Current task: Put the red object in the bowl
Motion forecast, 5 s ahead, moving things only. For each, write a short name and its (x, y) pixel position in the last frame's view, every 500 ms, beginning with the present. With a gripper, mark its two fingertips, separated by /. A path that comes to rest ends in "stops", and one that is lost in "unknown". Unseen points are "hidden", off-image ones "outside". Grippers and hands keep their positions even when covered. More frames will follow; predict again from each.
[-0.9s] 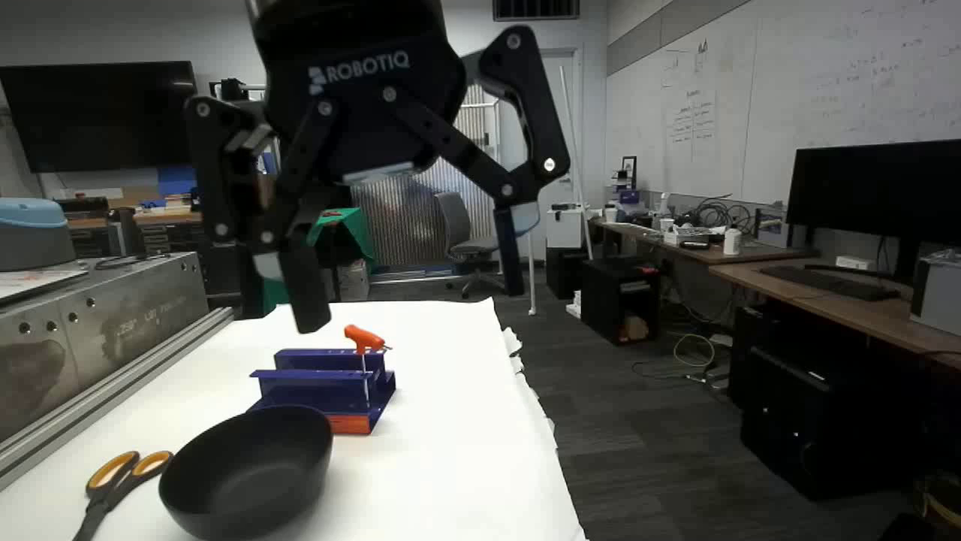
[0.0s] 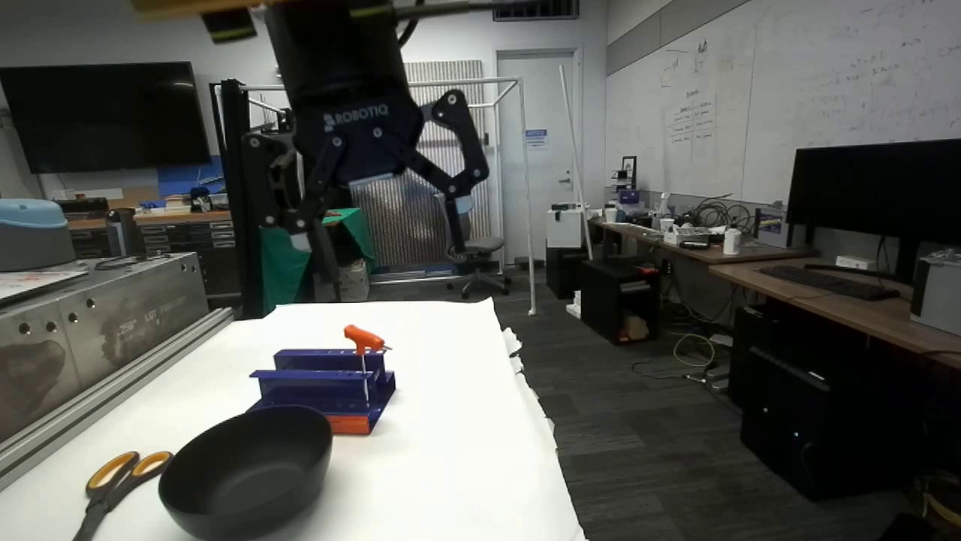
red T-handle hex key: (365, 353) (365, 353) (365, 353) (365, 353) (363, 353) (357, 350) (353, 305) (326, 285) (269, 335) (274, 364) (284, 388)
gripper: (458, 254)/(339, 282) (411, 291)/(331, 315) (399, 318)/(331, 337) (389, 335)/(323, 349) (378, 353)/(338, 362) (367, 351)/(353, 354) (366, 311)/(350, 313) (339, 276)/(319, 277) (285, 329)/(264, 326) (269, 358)/(251, 353) (295, 390)/(278, 386)

